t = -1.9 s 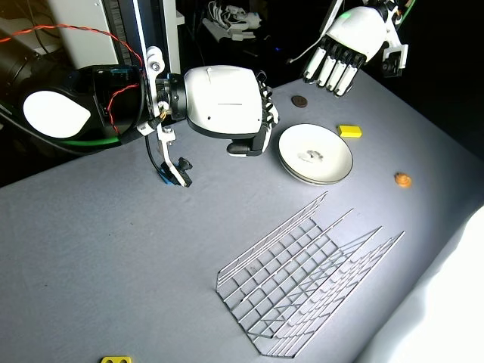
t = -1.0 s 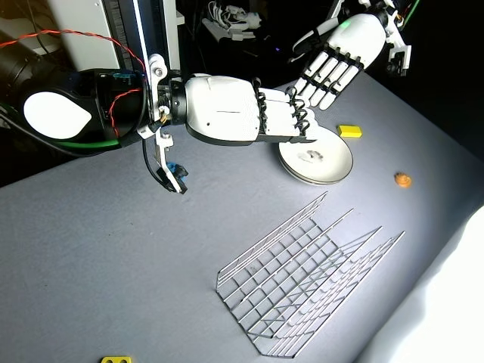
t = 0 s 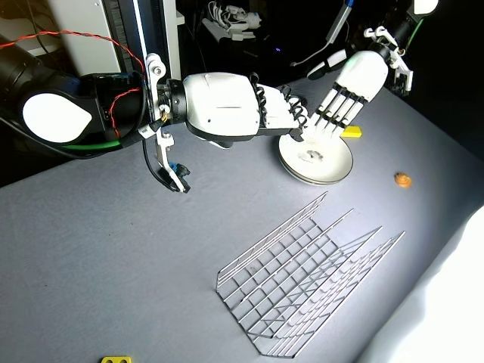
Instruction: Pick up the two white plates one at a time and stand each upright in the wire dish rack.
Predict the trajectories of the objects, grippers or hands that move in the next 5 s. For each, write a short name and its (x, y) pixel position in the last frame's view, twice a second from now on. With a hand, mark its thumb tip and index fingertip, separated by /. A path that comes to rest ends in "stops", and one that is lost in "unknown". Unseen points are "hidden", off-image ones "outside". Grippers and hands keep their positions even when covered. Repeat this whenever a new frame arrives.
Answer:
white plate: (315, 153) (315, 153) (315, 153) (315, 153) (314, 153) (311, 154) (308, 156) (306, 157) (306, 156) (307, 155) (304, 150)
left robot hand: (228, 146)/(305, 105) (227, 147)/(305, 107) (225, 145)/(302, 110) (228, 141)/(302, 112) (236, 139)/(304, 116) (243, 145)/(307, 125) (250, 151)/(311, 135) (254, 164)/(316, 144) (264, 174)/(321, 146) (274, 175)/(314, 151) (276, 165)/(311, 147)
right robot hand: (309, 77)/(307, 131) (311, 84)/(311, 135) (314, 91)/(316, 137) (313, 93)/(315, 139) (309, 96)/(311, 142) (301, 101)/(306, 147) (294, 106)/(302, 152) (289, 110)/(298, 156) (289, 110)/(298, 157) (290, 109)/(300, 155) (296, 100)/(310, 146)

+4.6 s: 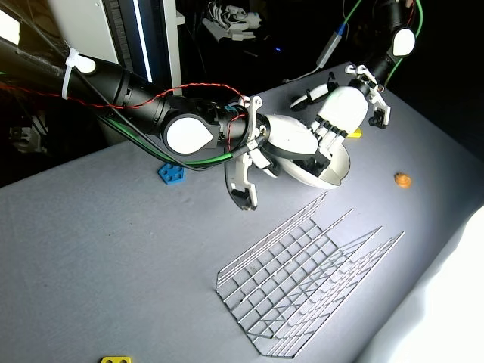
white plate: (307, 155) (303, 148) (298, 142) (301, 140) (311, 134) (325, 127) (343, 125) (356, 137) (353, 170) (346, 199) (332, 229)
left robot hand: (276, 175)/(311, 153) (277, 161)/(311, 145) (277, 147)/(312, 138) (286, 135)/(321, 128) (299, 122)/(336, 114) (311, 113)/(351, 105) (326, 111)/(368, 102) (338, 122)/(383, 117) (333, 153)/(383, 159) (327, 178)/(377, 194) (318, 204)/(362, 226)
right robot hand: (290, 109)/(301, 155) (298, 96)/(313, 142) (306, 84)/(326, 129) (319, 71)/(341, 119) (329, 71)/(349, 122) (332, 74)/(350, 127) (332, 76)/(349, 129) (326, 80)/(344, 133) (318, 86)/(334, 138) (312, 93)/(327, 142) (312, 97)/(326, 143)

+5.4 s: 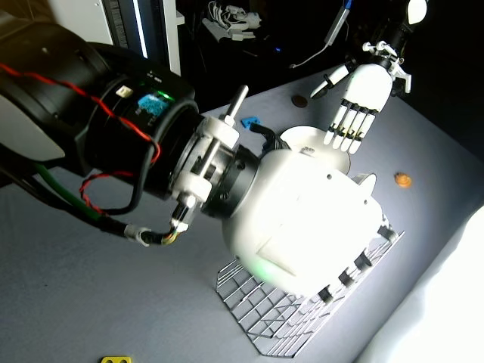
white plate: (333, 235) (324, 255) (320, 266) (313, 281) (313, 289) (311, 291) stops
wire dish rack: (304, 278) (304, 278) (304, 278) (306, 280) (312, 287) stops
left robot hand: (320, 209)/(364, 234) (315, 226)/(355, 250) (313, 238)/(350, 261) (310, 254)/(340, 276) (310, 262)/(339, 284) (306, 264)/(335, 287) (308, 263)/(337, 288) (314, 254)/(348, 283) (316, 224)/(388, 250) (319, 194)/(427, 217) (318, 167)/(449, 183)

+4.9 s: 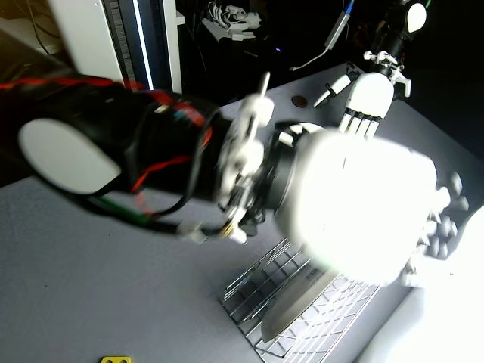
white plate: (318, 151) (323, 153) (327, 154) (327, 154) (327, 154) (327, 154) (327, 153) (329, 151) (323, 148) (321, 143) (334, 135)
left robot hand: (321, 170)/(458, 191) (307, 154)/(410, 151) (290, 141)/(365, 117) (285, 134)/(353, 123) (291, 162)/(362, 133) (293, 162)/(359, 134) (294, 165)/(346, 148) (304, 160)/(339, 147) (303, 153)/(334, 141) (306, 142)/(338, 133) (320, 126)/(353, 119)
right robot hand: (315, 106)/(332, 149) (314, 105)/(331, 149) (313, 104)/(330, 150) (313, 104)/(330, 150) (313, 104)/(330, 150) (313, 104)/(330, 150) (313, 105)/(330, 150) (313, 104)/(331, 150) (317, 100)/(334, 150) (329, 88)/(346, 147) (337, 82)/(353, 146)

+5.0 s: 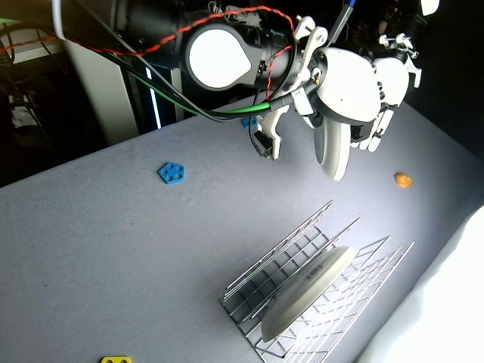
white plate: (334, 135) (346, 126) (340, 155) (343, 161) (346, 166) (349, 172) (350, 174) (349, 182) (343, 195) (336, 212) (331, 221)
left robot hand: (320, 126)/(353, 119) (330, 114)/(369, 110) (325, 138)/(365, 137) (328, 142)/(370, 142) (331, 147)/(374, 147) (334, 152)/(378, 152) (336, 154)/(378, 153) (335, 160)/(379, 163) (331, 174)/(376, 179) (324, 191)/(368, 198) (320, 199)/(362, 209)
right robot hand: (337, 82)/(353, 146) (338, 80)/(355, 145) (339, 79)/(355, 144) (336, 81)/(353, 145) (334, 83)/(351, 145) (331, 85)/(349, 145) (330, 87)/(347, 146) (329, 88)/(347, 146) (327, 90)/(345, 145) (325, 93)/(344, 145) (324, 95)/(344, 144)

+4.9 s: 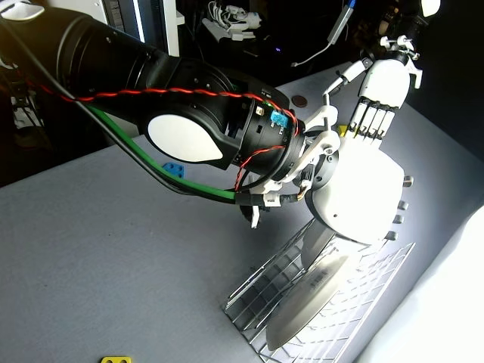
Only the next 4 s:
white plate: (314, 299) (314, 299) (318, 302) (322, 307) (336, 320) (338, 322) (335, 330) stops
white plate: (331, 220) (329, 223) (328, 228) (327, 234) (330, 244) (331, 242) stops
wire dish rack: (314, 292) (314, 292) (317, 294) (321, 297) (330, 306) stops
left robot hand: (320, 199)/(363, 208) (319, 201)/(360, 211) (318, 207)/(358, 215) (318, 213)/(356, 219) (319, 222)/(356, 225) (318, 223)/(356, 227) (315, 225)/(368, 235) (332, 202)/(412, 205) (349, 180)/(455, 175)

